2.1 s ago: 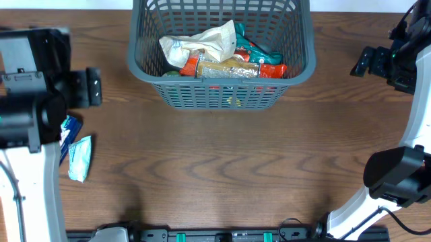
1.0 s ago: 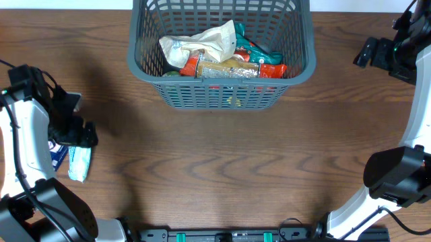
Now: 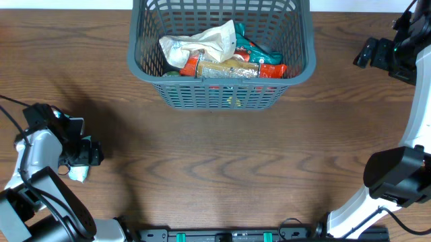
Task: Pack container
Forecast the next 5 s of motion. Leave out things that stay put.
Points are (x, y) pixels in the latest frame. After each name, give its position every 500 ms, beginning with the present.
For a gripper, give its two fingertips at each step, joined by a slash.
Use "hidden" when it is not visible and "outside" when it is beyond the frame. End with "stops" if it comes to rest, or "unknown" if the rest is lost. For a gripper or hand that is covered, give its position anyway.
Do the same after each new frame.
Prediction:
small light-teal packet: (80, 159) (90, 157) (85, 99) hidden hidden (182, 47) stops
crumpled beige pouch: (200, 45) (200, 45) (200, 45) (200, 45) (199, 51) (199, 54) stops
robot's left gripper: (64, 159)/(97, 157) (89, 152)/(94, 151) (87, 89)/(89, 89) (164, 6)/(165, 8) (187, 39)/(189, 44) outside/(180, 24) outside/(28, 69) (37, 155)/(20, 126) (52, 148)/(31, 135) (55, 158)/(32, 147) (59, 160)/(37, 151)
robot's right gripper: (361, 63)/(398, 76) (360, 67)/(397, 80) (359, 67)/(396, 80) (358, 67)/(394, 80) (356, 72)/(393, 85) (356, 72)/(393, 85) (356, 72)/(393, 84) (356, 71)/(393, 84) (356, 73)/(393, 85) (356, 74)/(392, 87) (356, 74)/(392, 88)

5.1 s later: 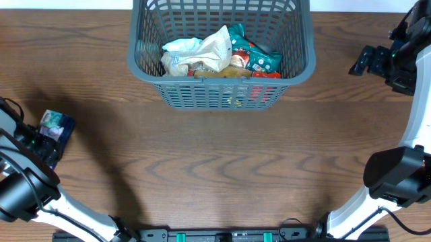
Kleenex tissue multipack: (36, 151) (33, 130) (43, 93) (67, 54) (104, 42) (150, 32) (179, 24) (198, 38) (196, 48) (204, 36) (207, 38)
robot's left gripper: (59, 159)/(39, 150) (52, 133)/(47, 128) (54, 90)/(50, 83) (90, 55)/(94, 49) (102, 44)/(112, 44) (133, 17)/(142, 26) (185, 5)/(189, 15) (195, 38)/(196, 46) (194, 38)/(196, 51) outside (170, 1)/(181, 20)
robot's right gripper: (356, 74)/(392, 89) (356, 73)/(392, 88) (356, 74)/(392, 87) (356, 73)/(393, 85) (356, 73)/(393, 84) (356, 73)/(393, 84) (353, 71)/(390, 83) (353, 71)/(389, 83) (354, 67)/(390, 78) (358, 43)/(393, 55) (355, 42)/(389, 54)

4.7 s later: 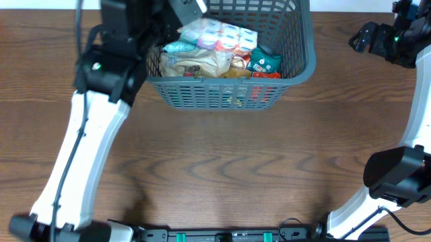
Kleenex tissue multipack: (210, 36) (205, 39) (202, 42) stops
robot's left gripper: outside/(175, 6) outside/(154, 10) (27, 22)/(76, 22) (47, 92)/(92, 87) (65, 128)/(113, 126) stops
robot's right gripper: (355, 43)/(390, 55) (359, 25)/(394, 35) (351, 4)/(395, 7) (365, 48)/(417, 53) (338, 132)/(382, 139) (328, 159)/(369, 166) (329, 160)/(370, 166) (322, 141)/(364, 141) (300, 135)/(338, 130) (302, 138)/(340, 135) (311, 135)/(348, 138)

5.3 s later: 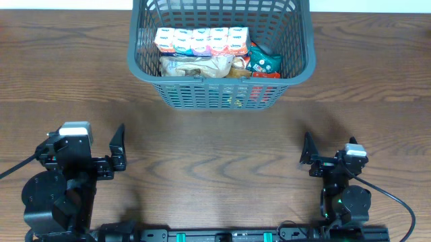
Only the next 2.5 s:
robot's left gripper: (66, 128)/(114, 127) (66, 128)/(114, 127) (83, 141)/(130, 145) (95, 128)/(138, 131) (110, 134)/(147, 137) (121, 134)/(157, 141)

